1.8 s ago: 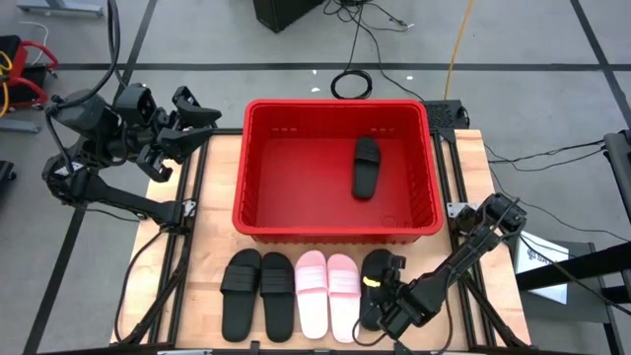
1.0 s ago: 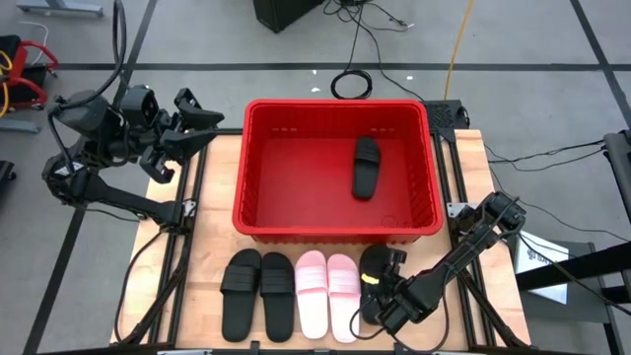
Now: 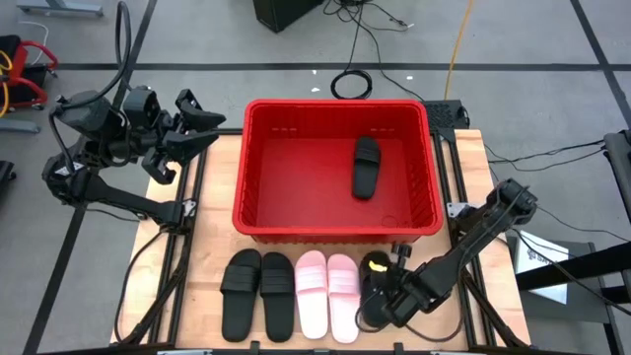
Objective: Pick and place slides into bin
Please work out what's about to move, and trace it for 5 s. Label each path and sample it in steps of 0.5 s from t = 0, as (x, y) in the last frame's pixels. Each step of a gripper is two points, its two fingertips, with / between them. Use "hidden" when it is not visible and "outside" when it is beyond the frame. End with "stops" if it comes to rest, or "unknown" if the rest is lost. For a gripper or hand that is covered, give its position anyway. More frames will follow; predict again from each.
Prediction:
black slide sandal: (375, 289) (380, 303) (372, 309) (365, 238) (359, 168) (380, 122) (374, 125) (360, 139) (354, 154) (357, 175) (368, 177)
robot's left gripper: (224, 118)/(217, 135) (224, 118)/(217, 135) (224, 118)/(217, 135) (223, 118)/(217, 135) (222, 113)/(217, 131) (221, 112)/(218, 132) (221, 112)/(218, 133) (222, 113)/(219, 133) (218, 112)/(215, 132) stops
robot's right gripper: (376, 273)/(376, 273) (377, 282)/(377, 282) (363, 282)/(363, 282) (368, 223)/(368, 223) (377, 144)/(377, 144) (408, 99)/(408, 99) (390, 83)/(390, 83) (352, 100)/(352, 100) (368, 125)/(368, 125) (356, 154)/(356, 154) (364, 161)/(364, 161)

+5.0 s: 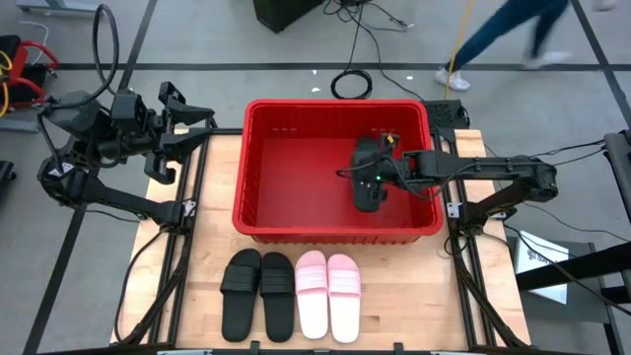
black slide sandal: (368, 177) (368, 182) (368, 187) (369, 192) stops
robot's right gripper: (364, 161)/(364, 161) (365, 167)/(365, 167) (365, 172)/(365, 172) (366, 177)/(366, 177) (366, 182)/(366, 182) (366, 186)/(367, 182) (366, 193)/(367, 185) (368, 196)/(369, 185) (368, 200)/(370, 190) (346, 175)/(348, 167) (368, 154)/(363, 145)

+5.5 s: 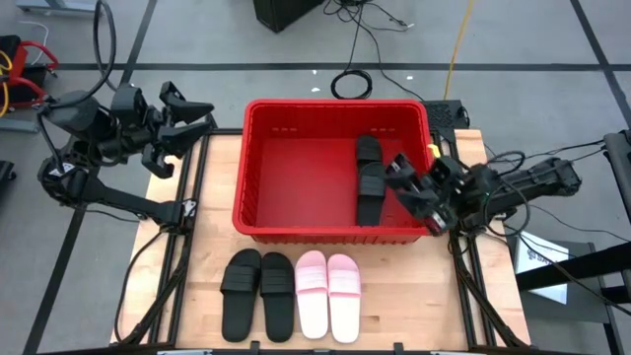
robot's left gripper: (213, 107)/(210, 123) (223, 110)/(219, 126) (223, 119)/(216, 135) (224, 120)/(216, 135) (227, 121)/(219, 136) (231, 123)/(224, 138) (233, 125)/(225, 140) (233, 126)/(225, 141) (234, 126)/(227, 141) (245, 132)/(239, 147) (245, 133)/(238, 147)
robot's right gripper: (402, 188)/(391, 176) (428, 243)/(415, 225) (387, 284)/(378, 262) (359, 298)/(355, 279) (346, 313)/(342, 298) (348, 310)/(345, 297) (348, 313)/(346, 301) (348, 300)/(347, 289) (342, 286)/(343, 275) (338, 281)/(339, 280) (342, 285)/(342, 285)

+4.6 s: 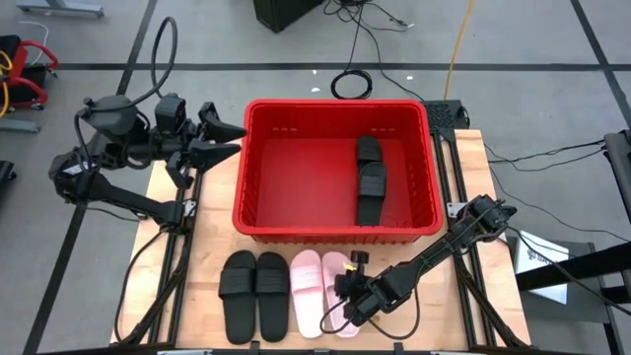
pink slide sandal: (340, 294) (350, 300) (357, 307) (340, 289) (323, 224) (323, 169) (329, 160) (337, 162) stops
robot's left gripper: (246, 133)/(239, 147) (245, 135)/(238, 148) (245, 135)/(238, 148) (240, 127)/(231, 141) (237, 125)/(228, 140) (219, 109)/(212, 127) (206, 91)/(201, 108) (212, 81)/(209, 95) (215, 77)/(212, 90) stops
robot's right gripper: (337, 283)/(337, 282) (345, 284)/(345, 283) (345, 287)/(345, 287) (331, 265)/(331, 265) (324, 197)/(324, 196) (333, 139)/(334, 139) (342, 129)/(343, 129) (351, 132)/(352, 131) (341, 147)/(341, 147) (333, 150)/(334, 149) (334, 147)/(335, 147)

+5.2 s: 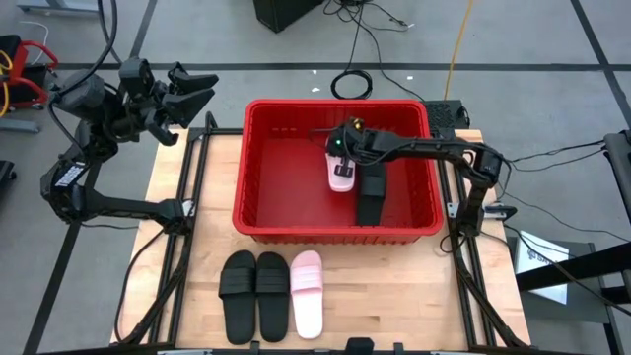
robot's left gripper: (216, 78)/(212, 91) (216, 78)/(212, 91) (216, 78)/(212, 91) (216, 78)/(212, 91) (216, 81)/(212, 94) (220, 85)/(216, 98) (213, 80)/(207, 93) (189, 91)/(174, 107) (161, 107)/(139, 126) (172, 110)/(150, 128) (167, 126)/(143, 143)
robot's right gripper: (336, 144)/(336, 143) (336, 145)/(336, 144) (338, 150)/(338, 148) (340, 151)/(342, 147) (339, 154)/(341, 149) (330, 152)/(333, 148) (300, 122)/(302, 120) (314, 130)/(312, 125) (348, 202)/(341, 195) (369, 282)/(365, 270) (326, 280)/(325, 270)

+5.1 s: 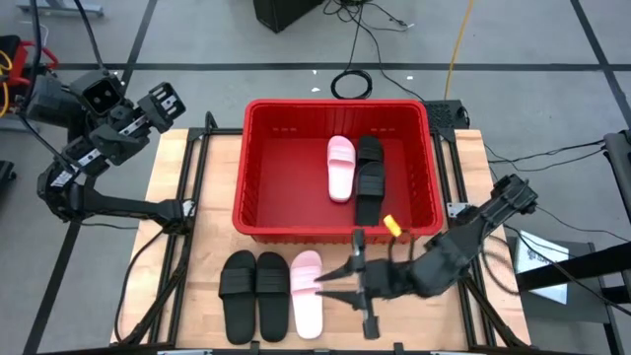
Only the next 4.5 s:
robot's left gripper: (168, 127)/(143, 144) (178, 134)/(155, 149) (180, 135)/(157, 150) (180, 137)/(156, 152) stops
robot's right gripper: (320, 289)/(319, 279) (314, 302)/(314, 294) (314, 294)/(313, 287) (312, 299)/(311, 293) (309, 292)/(309, 286) (314, 288)/(313, 282) (312, 274)/(312, 268) (308, 266)/(308, 263) (307, 273)/(307, 273) (309, 280)/(309, 280)

